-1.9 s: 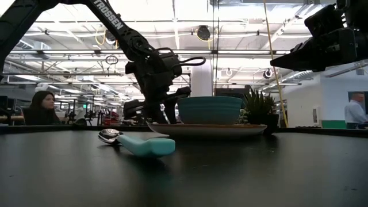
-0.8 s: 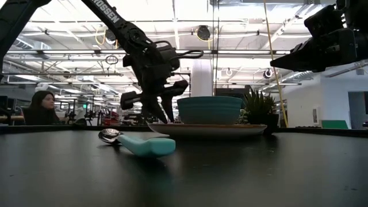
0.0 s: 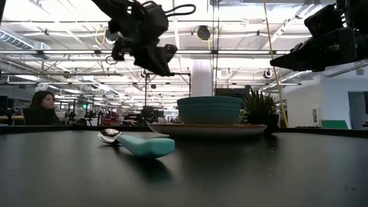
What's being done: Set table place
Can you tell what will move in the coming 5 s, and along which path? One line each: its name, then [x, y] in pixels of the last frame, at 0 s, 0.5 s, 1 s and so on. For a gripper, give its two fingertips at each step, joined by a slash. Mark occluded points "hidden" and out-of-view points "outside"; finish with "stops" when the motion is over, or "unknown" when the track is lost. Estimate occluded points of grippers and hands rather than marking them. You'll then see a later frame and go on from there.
left gripper: [167, 76]/[174, 75] [159, 65]/[162, 63] [162, 55]/[169, 50] [149, 43]/[167, 31] [130, 47]/[149, 33] [124, 59]/[135, 50] [117, 71]/[120, 68] stops
right gripper: [271, 64]/[270, 62] [271, 64]/[270, 62] [271, 64]/[270, 62] [271, 64]/[270, 61] [271, 63]/[270, 61] [272, 62]/[271, 60] [272, 62]/[271, 59] [272, 49]/[271, 46] [265, 39]/[264, 35] [233, 35]/[231, 31] [201, 30]/[199, 26]

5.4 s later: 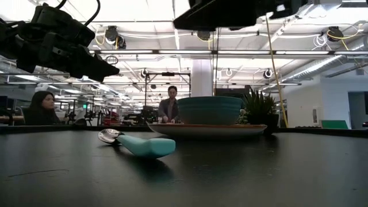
left gripper: [117, 73]/[119, 70] [116, 74]/[119, 72] [116, 77]/[118, 75] [114, 79]/[117, 77] [114, 79]/[117, 77] [114, 79]/[117, 77] [114, 79]/[117, 77] [110, 82]/[112, 79] [105, 82]/[108, 79] [103, 79]/[106, 76] [128, 81]/[131, 79]
right gripper: [175, 27]/[173, 22] [142, 25]/[140, 21] [148, 47]/[147, 44] [160, 91]/[145, 82] [164, 85]/[145, 74] [145, 73]/[132, 58] [144, 105]/[127, 88] [132, 85]/[118, 70] [145, 55]/[138, 45] [181, 40]/[179, 36] [223, 16]/[221, 12]

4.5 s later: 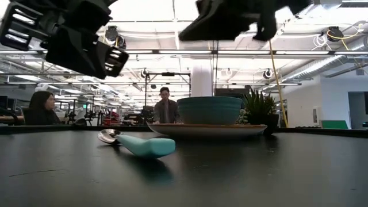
spoon with teal handle: [139, 144] [139, 144] [139, 144] [139, 144] [139, 144] [139, 144] [140, 145] [144, 139] [163, 108] [193, 45] [208, 27]
left gripper: [103, 79]/[106, 76] [128, 81]/[131, 79] [109, 86]/[140, 90] [105, 108]/[143, 115] [111, 125]/[148, 126] [121, 130]/[159, 128] [115, 148]/[149, 142] [120, 144]/[139, 139] [141, 117]/[150, 115] [188, 56]/[193, 52] [215, 26]/[218, 22]
right gripper: [181, 40]/[179, 36] [223, 16]/[221, 12] [233, 16]/[231, 12] [234, 16]/[232, 12] [234, 18]/[233, 14] [234, 18]/[233, 14] [234, 18]/[233, 14] [234, 18]/[233, 14] [235, 17]/[233, 13] [245, 8]/[243, 5] [258, 5]/[257, 1]

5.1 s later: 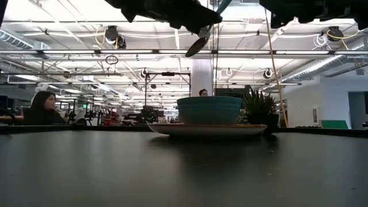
spoon with teal handle: [211, 25] [212, 25] [213, 21] [215, 18] [222, 33] [228, 50] [232, 63] [236, 75] [233, 82] [229, 90] [227, 95]
left gripper: [219, 22]/[222, 18] [219, 23]/[222, 19] [220, 20]/[222, 16] [219, 16]/[222, 12] [224, 36]/[226, 32] [228, 57]/[230, 53] [231, 70]/[233, 66] [233, 83]/[235, 79] [230, 89]/[231, 86] [226, 96]/[228, 92] [223, 101]/[224, 97]
right gripper: [261, 4]/[259, 1] [277, 6]/[275, 3] [285, 19]/[283, 16] [285, 24]/[283, 20] stops

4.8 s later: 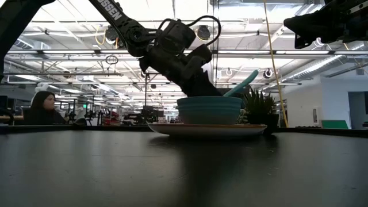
spoon with teal handle: [227, 94] [226, 97] [224, 99] stops
left gripper: [224, 100]/[225, 97] [221, 103]/[222, 99] [217, 105]/[219, 101] [213, 108]/[215, 103] [214, 108]/[216, 103] [214, 108]/[217, 103] [216, 106]/[219, 102] [217, 100]/[219, 96] [212, 87]/[214, 83] [201, 74]/[204, 71] [194, 60]/[197, 57]

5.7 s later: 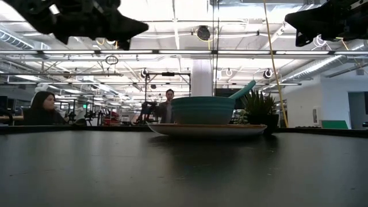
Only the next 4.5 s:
left gripper: [146, 29]/[148, 26] [133, 34]/[135, 31] [120, 38]/[122, 35] [111, 42]/[114, 39] [110, 46]/[112, 43] [108, 49]/[110, 46] [107, 53]/[109, 50] [106, 56]/[109, 54] [106, 55]/[108, 53] [105, 59]/[108, 56]
right gripper: [286, 20]/[285, 17] [286, 20]/[285, 17] [286, 20]/[285, 17] [287, 20]/[285, 17] [288, 21]/[286, 18] [289, 22]/[287, 19] [290, 23]/[289, 19] [291, 23]/[290, 20] [291, 24]/[290, 20] [290, 29]/[289, 25]

